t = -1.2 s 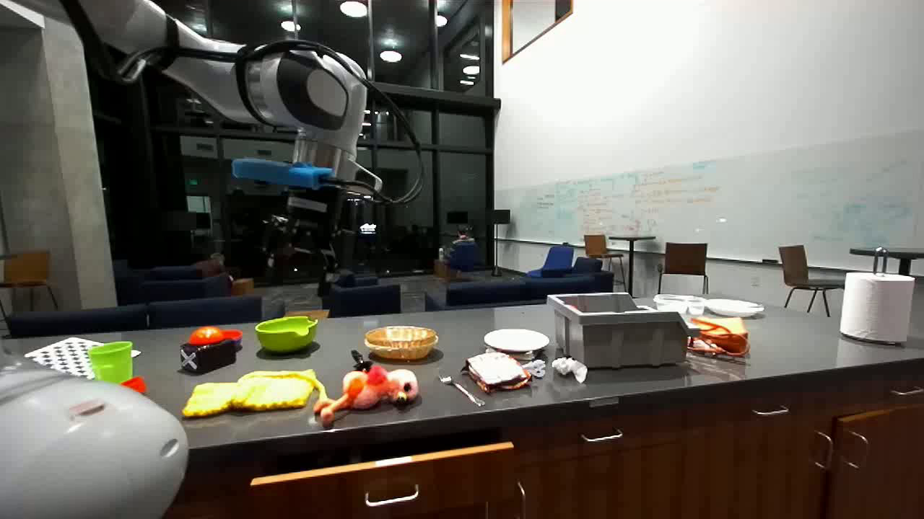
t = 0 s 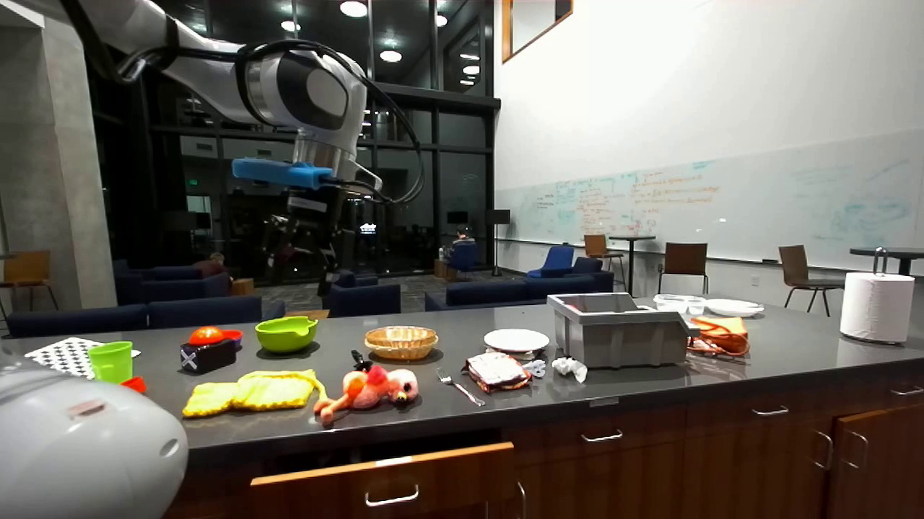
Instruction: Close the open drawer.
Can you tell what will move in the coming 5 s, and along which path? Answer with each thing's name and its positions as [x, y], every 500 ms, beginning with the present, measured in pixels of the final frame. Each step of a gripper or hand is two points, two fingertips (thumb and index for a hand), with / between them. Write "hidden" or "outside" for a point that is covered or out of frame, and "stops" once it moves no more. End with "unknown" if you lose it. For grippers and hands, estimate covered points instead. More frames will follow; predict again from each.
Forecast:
gripper: [323, 297]/[279, 285] [341, 299]/[294, 290] [373, 321]/[328, 316] [402, 351]/[357, 349] [417, 388]/[374, 382] [417, 403]/[374, 394] [419, 407]/[377, 398] [413, 416]/[369, 405] [418, 459]/[376, 437] [429, 477]/[391, 450] [449, 483]/[419, 462]

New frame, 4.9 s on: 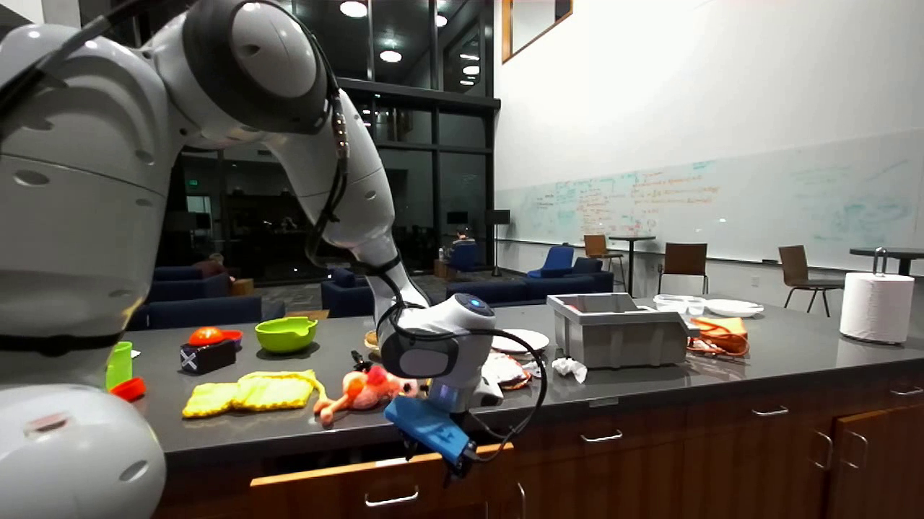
wooden drawer with metal handle: [385, 490] [385, 490] [385, 490] [385, 489] [385, 485] [384, 477] [384, 474] stops
red plastic spool-shaped stand: hidden hidden hidden hidden [863, 319] [794, 333] stops
human hand: outside outside outside outside [858, 310]/[842, 317] [785, 324]/[774, 330] [775, 330]/[759, 333] outside outside outside outside
gripper: [446, 483]/[411, 458] [445, 480]/[431, 470] [431, 473]/[431, 473] [428, 475]/[428, 475] [424, 470]/[423, 469] [415, 460]/[415, 459] [410, 453]/[410, 453] [392, 452]/[392, 451] [397, 451]/[397, 451] [410, 465]/[410, 465] [374, 475]/[365, 464]

